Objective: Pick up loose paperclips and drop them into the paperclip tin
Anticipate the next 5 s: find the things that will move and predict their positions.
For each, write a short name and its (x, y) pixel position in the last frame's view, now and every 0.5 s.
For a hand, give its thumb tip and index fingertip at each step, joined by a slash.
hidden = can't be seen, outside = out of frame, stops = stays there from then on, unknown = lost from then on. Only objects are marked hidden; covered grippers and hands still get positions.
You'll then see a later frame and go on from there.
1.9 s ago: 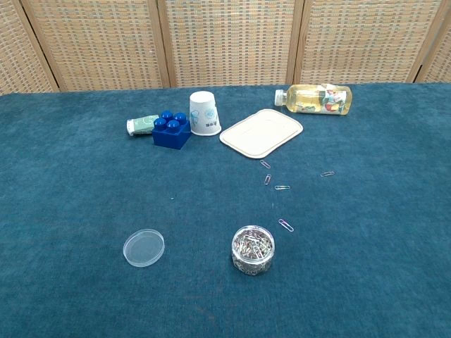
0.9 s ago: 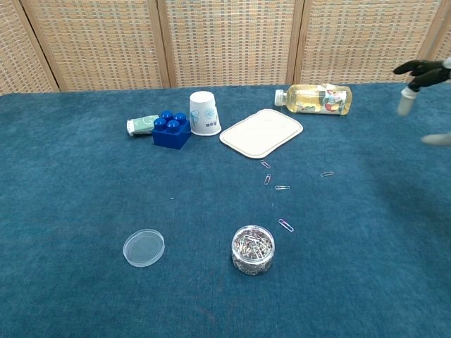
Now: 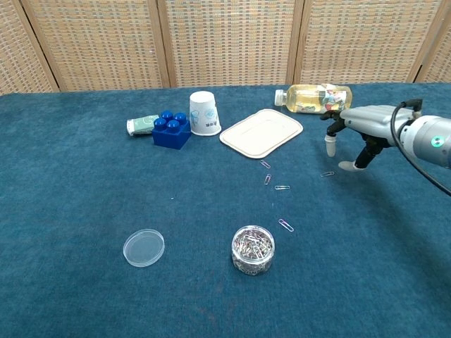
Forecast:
silver paperclip: (328, 174) (328, 174) (328, 174) (328, 174) (328, 174) (328, 172) (327, 166) (323, 161) (298, 172) (259, 213) (244, 241)
five-fingered robot hand: (340, 165)/(331, 156) (329, 170)/(321, 162) (327, 173)/(320, 167) (325, 176)/(320, 171) (325, 177)/(321, 172) (325, 174)/(322, 172) (325, 168)/(322, 167) (321, 163)/(319, 162) (298, 173)/(293, 172) (261, 215)/(254, 214) (248, 240)/(240, 238)

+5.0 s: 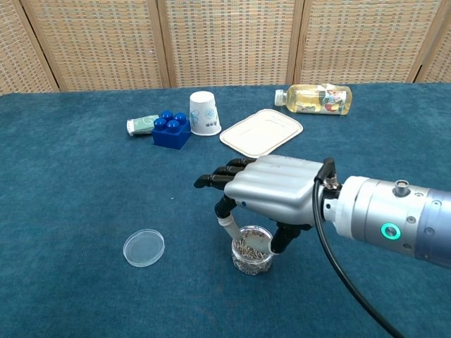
five-fingered robot hand: (247, 240)/(240, 238) (251, 244)/(243, 238) (252, 245)/(244, 237) (279, 196)/(272, 188) (286, 177)/(282, 169) (279, 181)/(276, 173) (276, 185)/(274, 178) (277, 189)/(276, 182) (279, 191)/(278, 185) (279, 191)/(280, 187) (280, 192)/(283, 187)

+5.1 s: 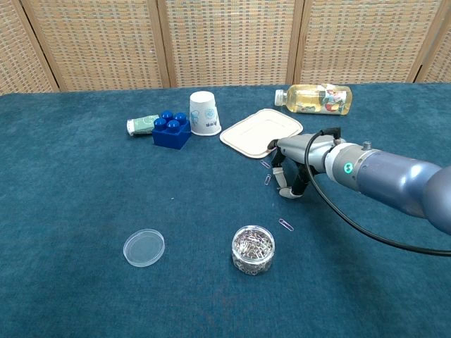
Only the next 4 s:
silver paperclip: (285, 188) (288, 185) (275, 184) (258, 209) (247, 230) (246, 241) stops
five-fingered robot hand: (280, 192)/(284, 187) (284, 189)/(288, 184) (271, 188)/(273, 184) (254, 213)/(257, 208) (244, 234)/(246, 229) (243, 242)/(241, 235) (243, 234)/(236, 225) (338, 166)/(294, 107) outside

